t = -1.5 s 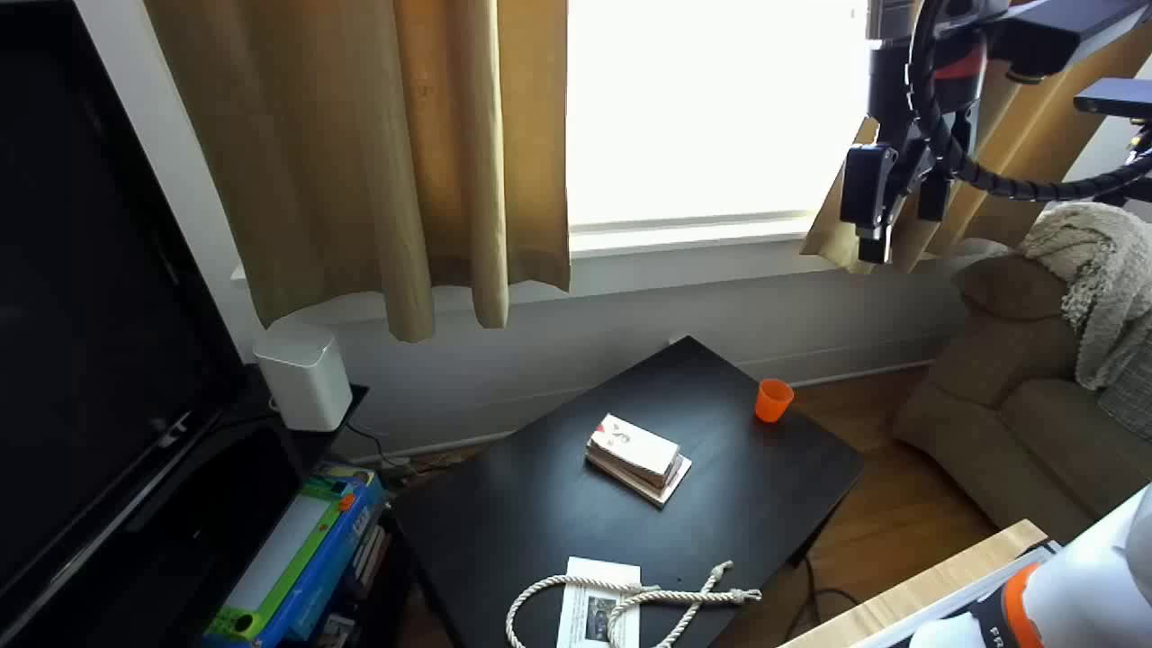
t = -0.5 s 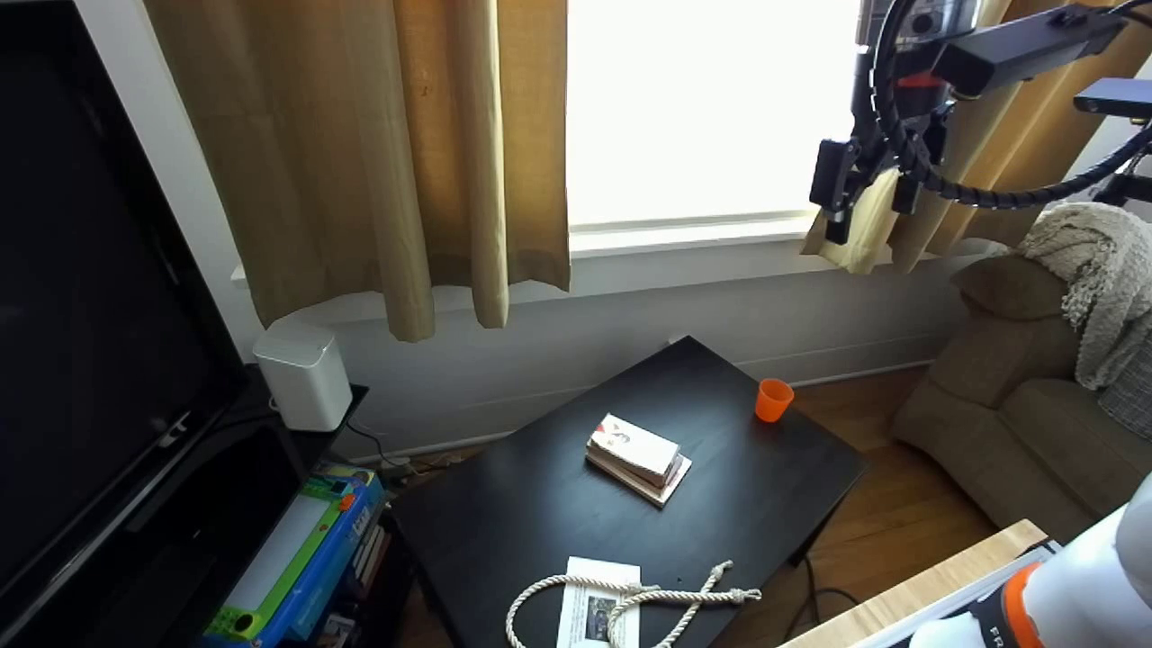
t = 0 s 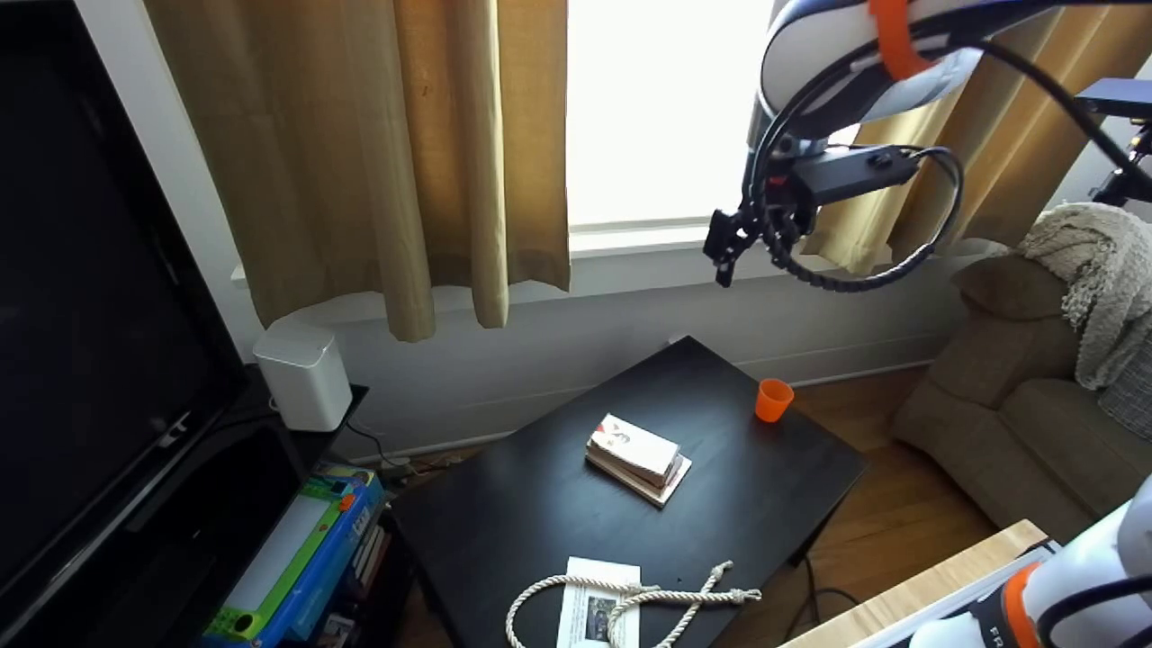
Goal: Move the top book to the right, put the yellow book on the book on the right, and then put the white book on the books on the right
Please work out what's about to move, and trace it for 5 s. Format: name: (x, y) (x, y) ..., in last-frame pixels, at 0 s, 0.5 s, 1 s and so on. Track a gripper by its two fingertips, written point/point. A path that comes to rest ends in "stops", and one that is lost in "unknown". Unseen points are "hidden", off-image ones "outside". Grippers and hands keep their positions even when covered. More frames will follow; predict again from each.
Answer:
gripper: (776, 265)/(726, 284) (712, 321)/(668, 339) (711, 314)/(667, 332) (693, 340)/(653, 359) (660, 375)/(627, 400) (642, 402)/(610, 426) (644, 398)/(613, 422) (646, 414)/(617, 440) (646, 435)/(619, 462) stops

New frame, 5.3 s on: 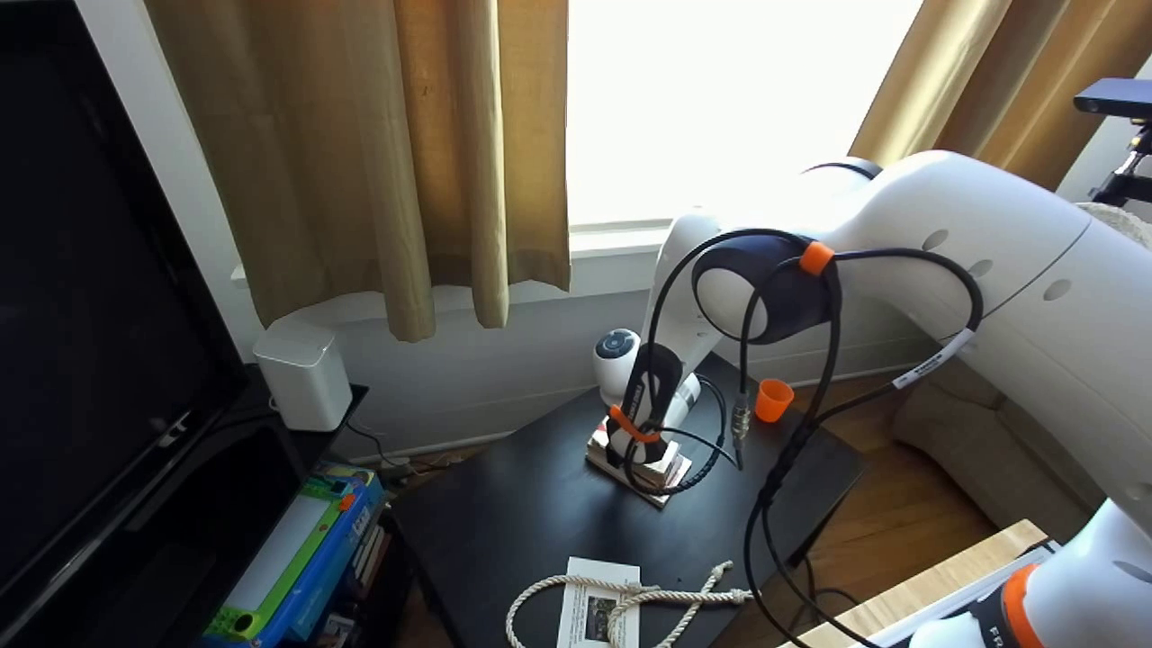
thick pale paperback book: (635, 446) (639, 442) (644, 433) (649, 425) (656, 417) stops
gripper: (647, 434)/(625, 465) (653, 429)/(631, 459) (664, 424)/(640, 451) (672, 410)/(644, 434) (681, 413)/(651, 433) (693, 410)/(662, 426) (676, 395)/(643, 411) (642, 407)/(607, 422) (629, 423)/(593, 438) (623, 434)/(587, 448) (611, 437)/(590, 445)

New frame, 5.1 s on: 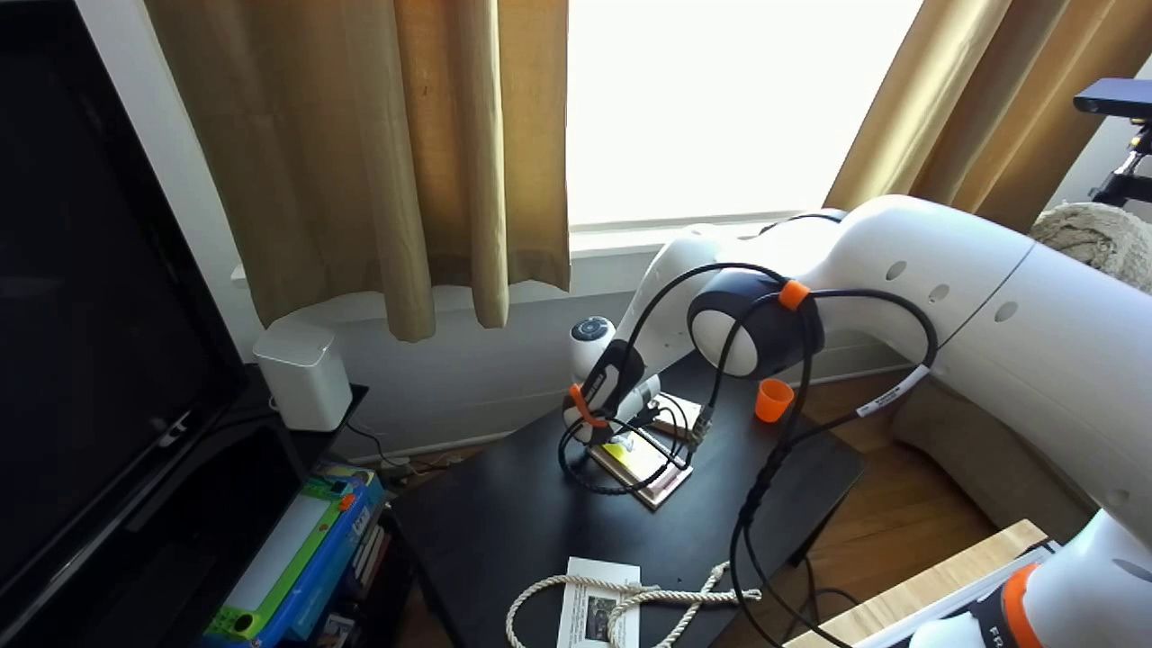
yellow book: (637, 457) (644, 461) (644, 460) (643, 459) (648, 460) (652, 460) (655, 458) (652, 452) (646, 445) (648, 432) (654, 423)
gripper: (609, 437)/(591, 444) (603, 438)/(601, 438) (606, 429)/(603, 429) (618, 423)/(594, 430) (642, 430)/(608, 448) (652, 438)/(622, 457) (648, 445)/(632, 455) (647, 442)/(641, 446) (641, 431)/(635, 436) (644, 409)/(639, 414) (652, 396)/(648, 402)

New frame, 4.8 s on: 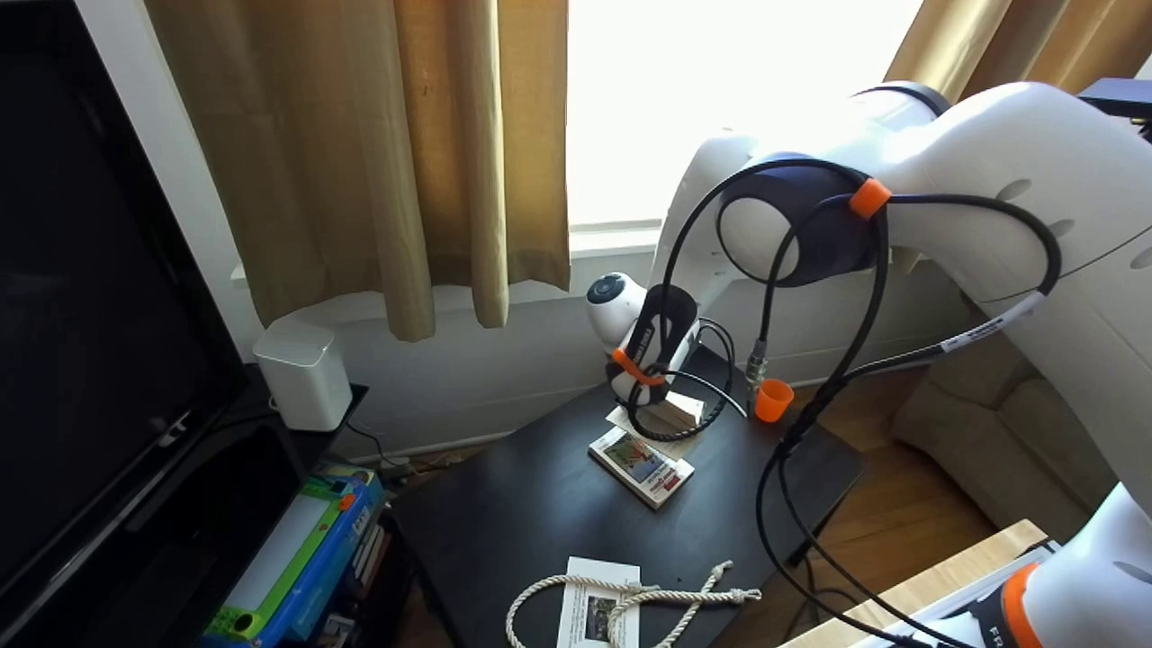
yellow book: (652, 425) (657, 421) (659, 416) (662, 411) (664, 405) stops
gripper: (650, 399)/(646, 404) (652, 396)/(648, 402) (664, 388)/(661, 394) (663, 382)/(661, 389) (658, 382)/(656, 388) (654, 389)/(653, 395) (653, 391)/(648, 411) (647, 387)/(638, 420) (638, 403)/(624, 434) (623, 433)/(606, 464) (620, 448)/(605, 474)

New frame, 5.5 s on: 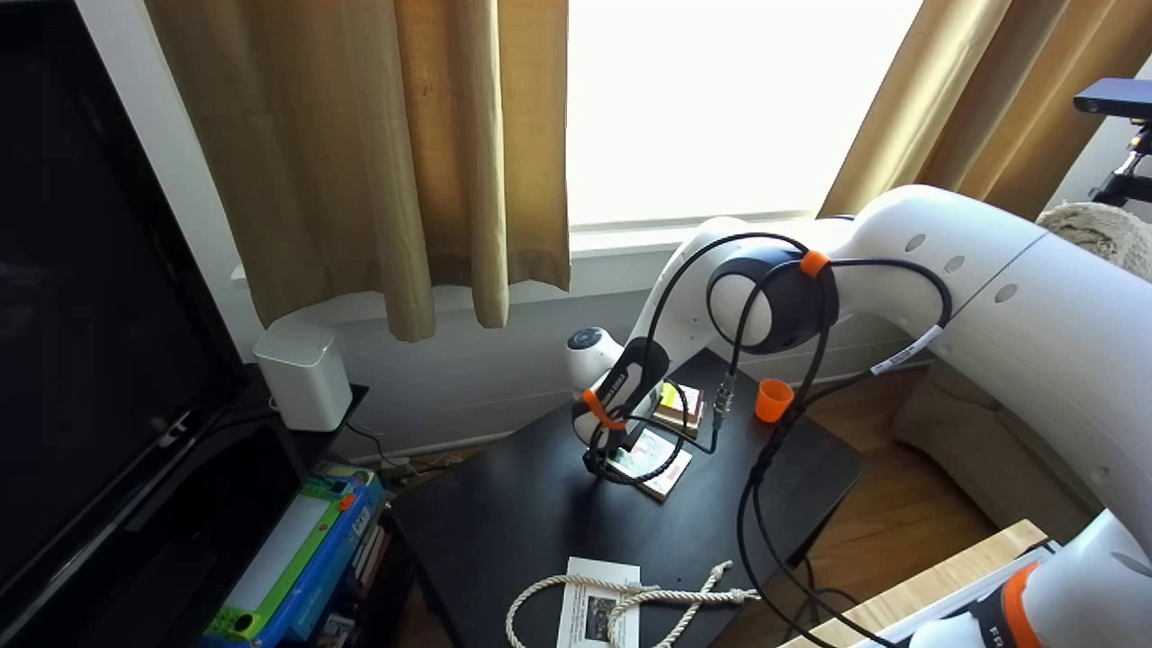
gripper: (613, 459)/(608, 468) (611, 464)/(610, 465) (608, 440)/(595, 457) (614, 421)/(591, 447) (636, 426)/(614, 452) (643, 419)/(622, 446) (642, 411)/(623, 440) (647, 403)/(631, 435) (654, 395)/(638, 428) (659, 393)/(644, 428) (653, 403)/(636, 437)

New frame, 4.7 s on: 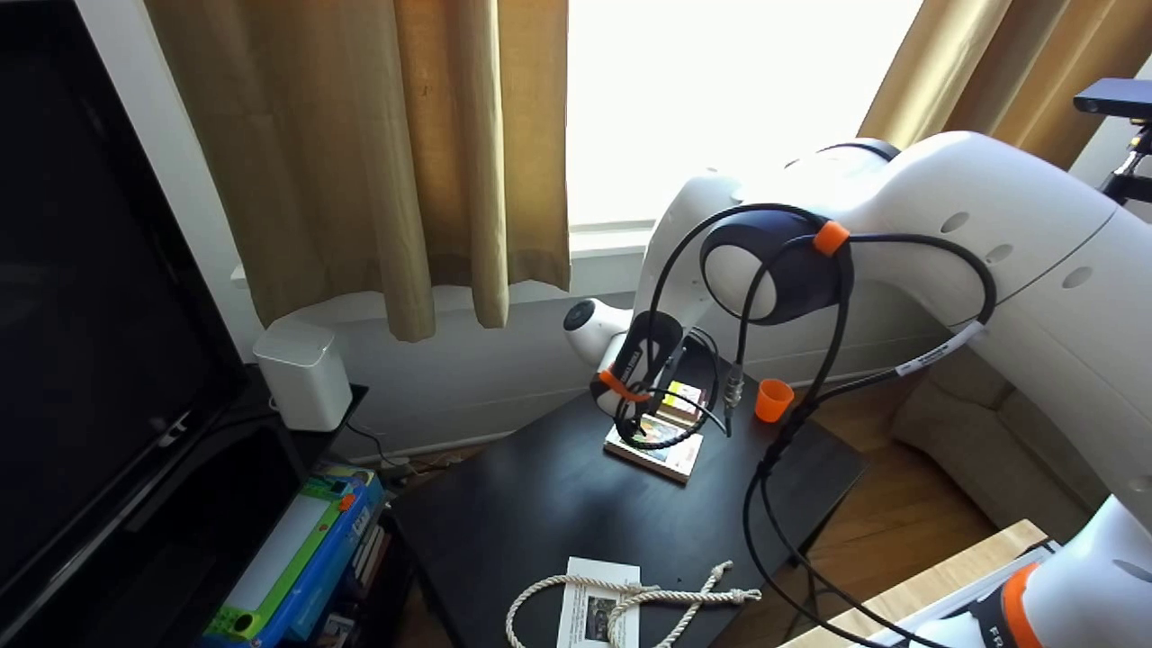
white book with colorful illustration: (653, 448) (653, 448) (653, 448) (654, 448) (655, 446) (653, 445) (650, 451) (667, 428) (679, 402) (691, 380) (691, 376)
gripper: (660, 397)/(644, 431) (646, 405)/(628, 439) (632, 411)/(615, 444) (626, 417)/(614, 441) (621, 427)/(618, 433) (622, 418)/(622, 418) (634, 401)/(634, 401) (654, 373)/(654, 373) (664, 349)/(663, 349) (673, 326)/(673, 327) (671, 326)/(671, 326)

